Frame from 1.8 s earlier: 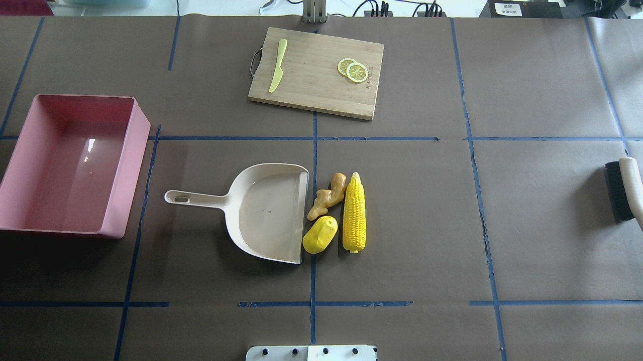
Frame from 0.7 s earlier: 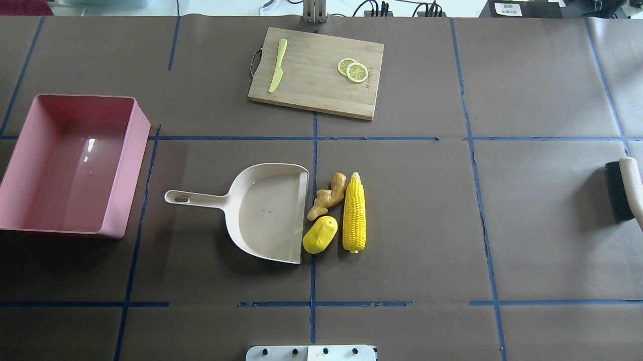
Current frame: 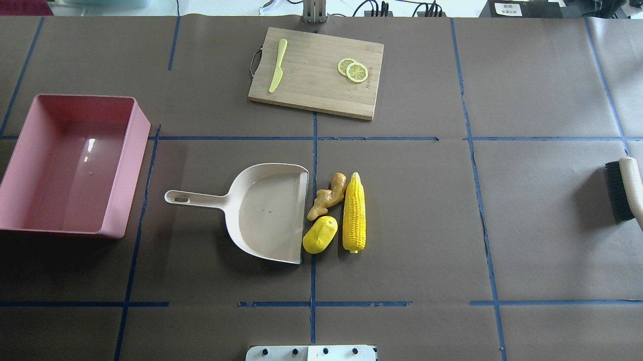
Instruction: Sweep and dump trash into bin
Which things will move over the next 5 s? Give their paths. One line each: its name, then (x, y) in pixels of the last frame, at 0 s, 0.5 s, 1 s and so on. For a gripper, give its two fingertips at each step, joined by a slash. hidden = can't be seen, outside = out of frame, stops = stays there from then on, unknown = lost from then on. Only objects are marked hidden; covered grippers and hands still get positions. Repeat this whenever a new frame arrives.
beige brush with black bristles: (633, 206) (633, 206) (633, 206) (633, 206) (633, 206) (633, 206) (633, 206) (633, 206) (631, 204) (619, 200) (590, 195)
robot's left gripper: outside outside/(9, 128) (70, 99)/(84, 125) (134, 129)/(140, 164) (159, 145)/(163, 180) (182, 150)/(185, 186) (192, 154)/(194, 191) (202, 160)/(204, 198) (208, 169)/(208, 208) (199, 178)/(192, 217) (203, 186)/(194, 224)
robot's right gripper: outside outside (637, 193)/outside outside outside (642, 245)/outside (640, 249)/outside (632, 251)/outside (634, 251)/outside (625, 246)/(636, 247) (597, 242)/(607, 242)

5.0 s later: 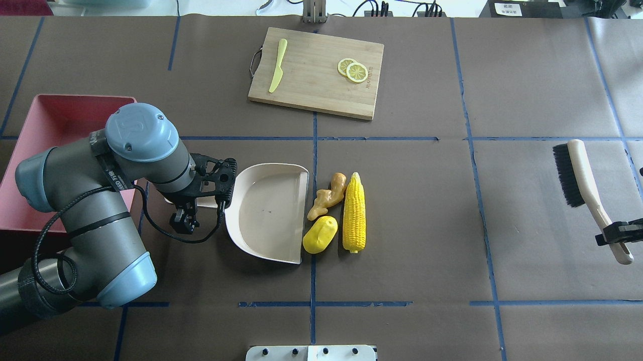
beige dustpan: (251, 212) (251, 212) (251, 212) (251, 212) (252, 212) (253, 214) (254, 213) (256, 211) (258, 208) (262, 205) (267, 204)
beige brush with black bristles: (589, 195) (551, 199) (513, 205) (478, 210) (448, 215) (423, 225) (402, 231) (391, 241) (380, 247) (372, 247) (362, 245)
yellow corn cob: (355, 214) (355, 214) (355, 214) (355, 214) (355, 214) (355, 214) (355, 214) (354, 214) (352, 214) (346, 213) (334, 214)
tan ginger root: (328, 197) (328, 197) (328, 197) (328, 197) (328, 197) (328, 197) (328, 197) (328, 197) (326, 197) (321, 193) (317, 188)
robot's left gripper: (203, 186)/(194, 224) (203, 186)/(194, 223) (204, 193)/(196, 227) (203, 194)/(196, 224) (202, 198)/(198, 216) (205, 198)/(201, 211) (205, 198)/(202, 211) (207, 197)/(203, 210) (210, 192)/(207, 205) (212, 188)/(209, 202) (217, 189)/(214, 202)
robot's right gripper: (596, 242)/(606, 241) (567, 241)/(578, 240) (523, 253)/(533, 252) (485, 259)/(495, 258) (451, 263)/(462, 261) (425, 273)/(436, 272) (404, 279)/(416, 278) (390, 290)/(402, 289) (380, 294)/(392, 293) (372, 293)/(384, 292) (361, 291)/(373, 290)

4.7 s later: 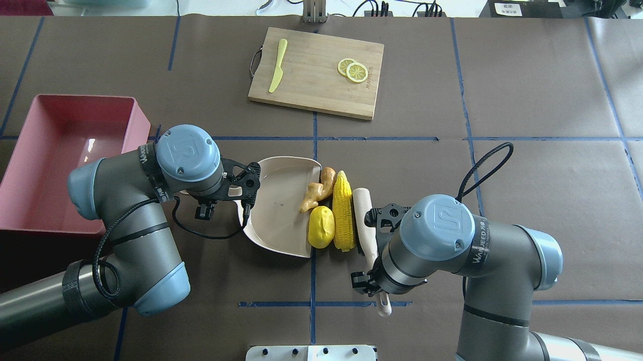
beige dustpan: (264, 204) (269, 204) (274, 204) (276, 204) (276, 203) (278, 194) (269, 163) (222, 119) (146, 104) (57, 108) (4, 115)
beige brush with black bristles: (369, 247) (357, 244) (345, 242) (348, 229) (367, 205) (391, 192) (426, 186) (444, 175) (470, 157) (494, 155) (499, 155)
yellow corn cob: (343, 213) (327, 215) (311, 217) (303, 217) (304, 216) (307, 207) (298, 177) (249, 135) (170, 116) (80, 122) (21, 131)
tan ginger root: (318, 191) (315, 185) (311, 179) (310, 178) (312, 180) (314, 170) (303, 141) (254, 95) (174, 78) (90, 84) (36, 96)
yellow potato: (320, 227) (304, 227) (288, 227) (279, 226) (278, 225) (283, 217) (274, 190) (225, 149) (146, 134) (56, 139) (2, 148)
robot's left gripper: (214, 189)/(212, 202) (219, 189)/(217, 202) (226, 191)/(224, 204) (227, 192)/(225, 205) (226, 190)/(224, 204) (231, 191)/(230, 204) (218, 167)/(219, 181) (164, 136)/(165, 151) (80, 128)/(83, 142) outside outside
robot's right gripper: (369, 292)/(381, 291) (354, 289)/(366, 288) (341, 287)/(353, 286) (339, 277)/(351, 277) (360, 255)/(373, 256) (382, 242)/(395, 243) (417, 240)/(431, 242) (433, 228)/(447, 230) (458, 209)/(472, 211) (486, 208)/(500, 210) (489, 208)/(503, 210)

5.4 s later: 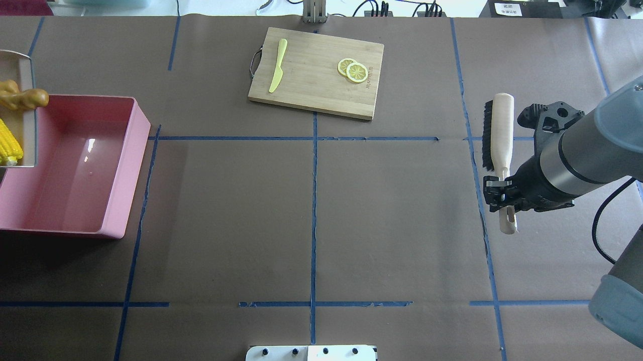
beige dustpan: (0, 110) (0, 127) (0, 130) (3, 129) (17, 123) (66, 110) (171, 165) (223, 201) (238, 209) stops
beige brush with black bristles: (500, 155) (500, 155) (500, 155) (500, 155) (500, 155) (501, 154) (526, 156) (562, 163) (587, 173) (607, 185) (607, 200)
yellow corn cob: (0, 136) (0, 149) (71, 164) (113, 182) (113, 182) (114, 182) (114, 182) (114, 182) hidden hidden hidden
tan ginger root: (14, 97) (19, 136) (67, 180) (92, 211) (90, 205) (89, 204) (89, 204) hidden hidden hidden hidden
robot's left gripper: outside outside outside outside outside (1, 91)/outside (118, 146)/(113, 160) (180, 189)/(176, 203) (191, 197)/(189, 211) (194, 199)/(192, 212) (195, 199)/(193, 215)
robot's right gripper: (490, 208)/(504, 210) (489, 208)/(503, 210) (489, 208)/(503, 210) (489, 208)/(503, 210) (489, 208)/(503, 210) (491, 207)/(505, 209) (517, 208)/(531, 209) (561, 216)/(576, 216) (601, 222)/(616, 222) (609, 236)/(623, 236) (612, 249)/(625, 249)

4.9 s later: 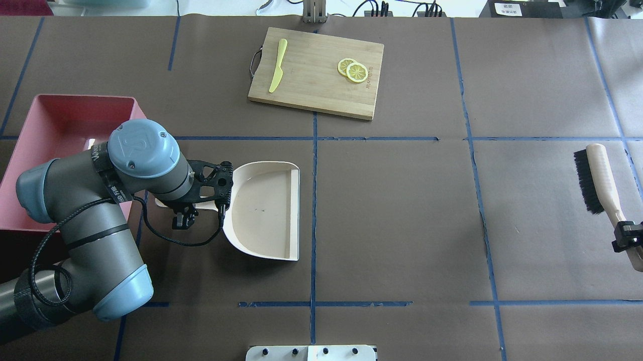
beige brush with black bristles: (607, 200) (607, 202) (606, 202) (599, 201) (595, 203) (592, 206) stops
robot's left gripper: (195, 199)/(193, 214) (196, 199)/(193, 218) (197, 184)/(193, 218) (172, 135)/(167, 176) (139, 113)/(132, 155) (129, 110)/(120, 152) (103, 100)/(96, 142) outside/(3, 128) outside outside outside
robot's right gripper: (611, 248)/(624, 248) (610, 249)/(622, 249) (609, 249)/(622, 250) (604, 247)/(615, 247) (599, 249)/(610, 248) (598, 251)/(609, 251) (590, 251)/(615, 250) (601, 231)/(640, 233) (641, 211)/outside outside outside

